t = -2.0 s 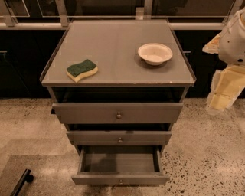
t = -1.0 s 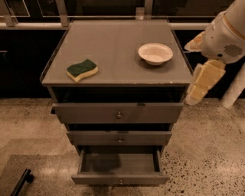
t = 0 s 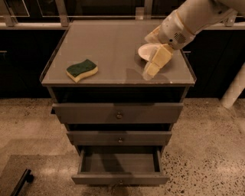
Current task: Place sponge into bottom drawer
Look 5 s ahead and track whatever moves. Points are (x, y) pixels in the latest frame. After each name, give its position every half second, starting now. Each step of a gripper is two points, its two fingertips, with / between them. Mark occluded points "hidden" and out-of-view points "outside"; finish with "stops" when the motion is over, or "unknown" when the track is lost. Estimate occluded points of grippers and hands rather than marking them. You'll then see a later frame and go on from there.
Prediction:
robot gripper: (147, 77)/(146, 39) (147, 78)/(148, 39) (145, 78)/(151, 42) (140, 79)/(149, 47) (131, 80)/(140, 52) (122, 73)/(128, 43) (114, 69)/(118, 38) (109, 71)/(113, 42) (106, 72)/(109, 45) (102, 74)/(109, 47) (98, 76)/(108, 49)

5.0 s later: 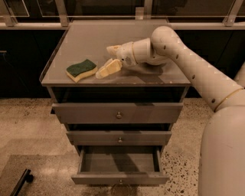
green and yellow sponge: (82, 70) (82, 70) (82, 70) (80, 68) (80, 67) (80, 67) (79, 67) (81, 67) (89, 69) (97, 73) (100, 74)
white bowl: (155, 54) (159, 54) (163, 54) (164, 55) (164, 55) (164, 55) (163, 55) (163, 55) hidden hidden hidden
robot gripper: (98, 76)/(108, 49) (92, 77)/(101, 50) (87, 77)/(94, 52) (84, 73)/(89, 56) (83, 71)/(88, 57) (83, 71)/(88, 57) (82, 71)/(87, 56) (84, 70)/(90, 54) (92, 73)/(98, 56) (99, 78)/(107, 59) (102, 79)/(109, 60)

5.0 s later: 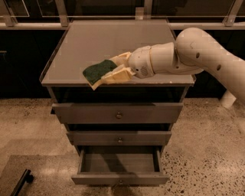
green and yellow sponge: (100, 74) (109, 85) (121, 99) (124, 101) (125, 103) (132, 115) (137, 124) (138, 126) (140, 131) (140, 138) (140, 144)
robot gripper: (102, 79)/(109, 60) (109, 90)/(119, 72) (120, 106)/(133, 90) (123, 107)/(136, 91) (124, 110)/(137, 95) (130, 122)/(144, 111) (135, 130)/(149, 122) (135, 131)/(149, 124) (137, 137)/(151, 131) (137, 143)/(151, 138) (137, 149)/(151, 145)

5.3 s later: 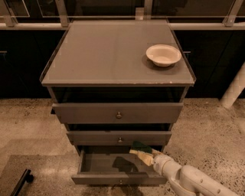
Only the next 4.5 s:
green and yellow sponge: (140, 149) (141, 151) (141, 153) (141, 156) (139, 158) (138, 158) (137, 157) (137, 157) (137, 157) (138, 165)
robot gripper: (137, 154)/(151, 150) (138, 155)/(151, 152) (138, 158)/(151, 154) (138, 160)/(150, 157) (136, 160)/(148, 158) (135, 159)/(146, 157) (134, 158)/(145, 156) (134, 158)/(145, 156) (134, 158)/(145, 156) (132, 159)/(144, 157)

